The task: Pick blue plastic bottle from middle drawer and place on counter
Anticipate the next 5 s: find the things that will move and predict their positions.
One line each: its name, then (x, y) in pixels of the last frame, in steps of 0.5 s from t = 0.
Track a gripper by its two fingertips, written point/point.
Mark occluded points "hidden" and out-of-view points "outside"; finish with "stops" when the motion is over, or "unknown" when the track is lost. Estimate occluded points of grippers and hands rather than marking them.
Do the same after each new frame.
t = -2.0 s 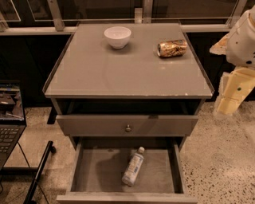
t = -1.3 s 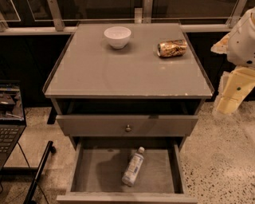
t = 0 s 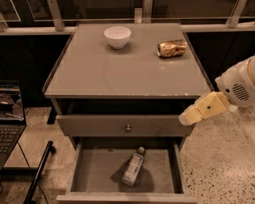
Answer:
robot gripper with yellow fingers: (182, 120)/(216, 80) (175, 120)/(213, 87) (153, 124)/(196, 108) (144, 127)/(188, 114) (135, 131)/(179, 119) (134, 136)/(180, 127) (133, 146)/(177, 145) (130, 148)/(175, 148) (128, 150)/(172, 151) (125, 156)/(166, 158) (124, 161)/(163, 162)

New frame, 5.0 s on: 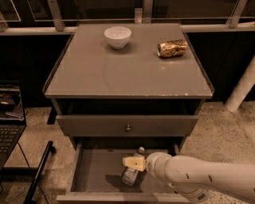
robot gripper with yellow fingers: (124, 161)/(163, 162) (122, 160)/(161, 161) (119, 160)/(158, 161) (116, 160)/(156, 162) (118, 162)/(156, 162) (116, 161)/(156, 163) (112, 161)/(153, 164) (113, 160)/(154, 164) (113, 161)/(154, 165) (115, 161)/(152, 166) (121, 163)/(149, 167)

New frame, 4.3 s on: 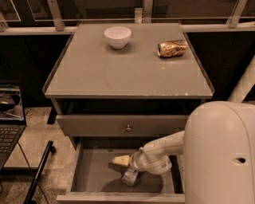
plastic bottle with blue label: (133, 167) (135, 167) (136, 167) (137, 167) (137, 167) (136, 163) (141, 163) (149, 164) (150, 167) (152, 170) (153, 174)
robot gripper with yellow fingers: (113, 161)/(153, 166) (119, 162)/(150, 166) (125, 163)/(147, 167) (129, 164)/(145, 167) (129, 164)/(145, 167) (129, 160)/(143, 161) (134, 160)/(147, 159) (142, 162)/(154, 159) (142, 165)/(155, 160) (144, 170)/(156, 165) (145, 175)/(157, 169)

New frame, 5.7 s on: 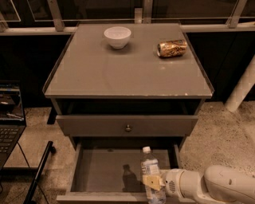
plastic bottle with blue label: (153, 178) (152, 177) (149, 169) (145, 150) (143, 132) (139, 123) (138, 124) (132, 110) (125, 93) (121, 83) (120, 72)
robot gripper with yellow fingers: (143, 180)/(159, 172) (143, 178)/(158, 171) (140, 171)/(157, 163) (135, 154)/(154, 144) (132, 137)/(152, 125) (127, 129)/(149, 116) (126, 129)/(148, 116) (121, 116)/(142, 103) (114, 101)/(135, 86) (111, 92)/(131, 75) (111, 80)/(130, 65)

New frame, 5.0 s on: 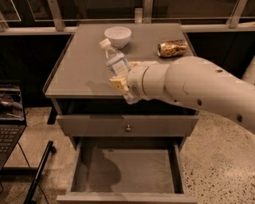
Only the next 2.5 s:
plastic bottle with blue label: (120, 72) (126, 60) (132, 48) (130, 48) (129, 48) (127, 49)
robot gripper with yellow fingers: (111, 80)/(130, 65) (117, 67)/(135, 54) (122, 55)/(139, 44) (121, 54)/(138, 44) (119, 54)/(136, 44) (118, 54)/(135, 44)

